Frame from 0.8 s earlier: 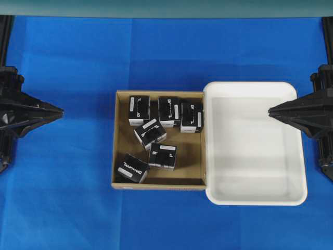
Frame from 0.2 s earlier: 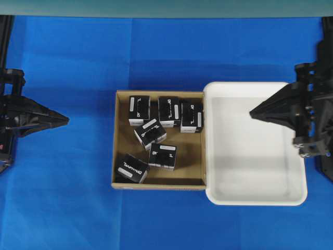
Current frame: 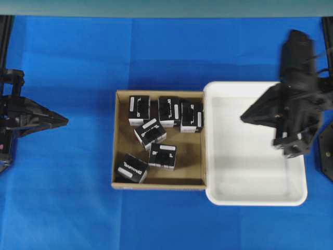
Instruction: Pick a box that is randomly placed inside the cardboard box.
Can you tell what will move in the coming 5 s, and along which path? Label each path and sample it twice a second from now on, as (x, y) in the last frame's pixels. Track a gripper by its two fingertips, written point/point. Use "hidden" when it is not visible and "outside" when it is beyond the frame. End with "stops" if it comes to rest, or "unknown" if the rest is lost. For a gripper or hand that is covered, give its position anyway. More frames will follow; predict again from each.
small black box with white label: (191, 118) (191, 118) (191, 118) (191, 118) (191, 118) (192, 120) (192, 121) (191, 127) (192, 134) (191, 136) (189, 132)
robot's left gripper: (59, 115)/(59, 115) (59, 116)/(59, 116) (59, 116)/(59, 116) (61, 124)/(61, 124) (64, 125)/(64, 125) (64, 126)/(64, 126) (64, 126)/(64, 126) (64, 126)/(64, 126) (64, 126)/(64, 126) (67, 127)/(67, 127) (70, 128)/(70, 128)
robot's right gripper: (243, 120)/(243, 120) (207, 115)/(207, 114) (186, 109)/(186, 106) (192, 128)/(187, 94) (188, 128)/(186, 96) (187, 132)/(185, 101) (188, 136)/(187, 106) (187, 143)/(187, 112) (187, 147)/(187, 117) (190, 153)/(191, 123) (189, 151)/(189, 128)

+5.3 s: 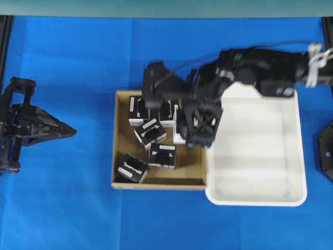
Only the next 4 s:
small black box with white label: (186, 126) (218, 100) (238, 88) (234, 99) (227, 107) (226, 110) stops
robot's right gripper: (183, 141)/(183, 117) (218, 109)/(218, 83) (236, 104)/(236, 79) (230, 117)/(231, 95) (225, 119)/(226, 97) (220, 119)/(223, 86) (236, 94)/(241, 53) (265, 116)/(266, 70) (286, 124)/(284, 77)

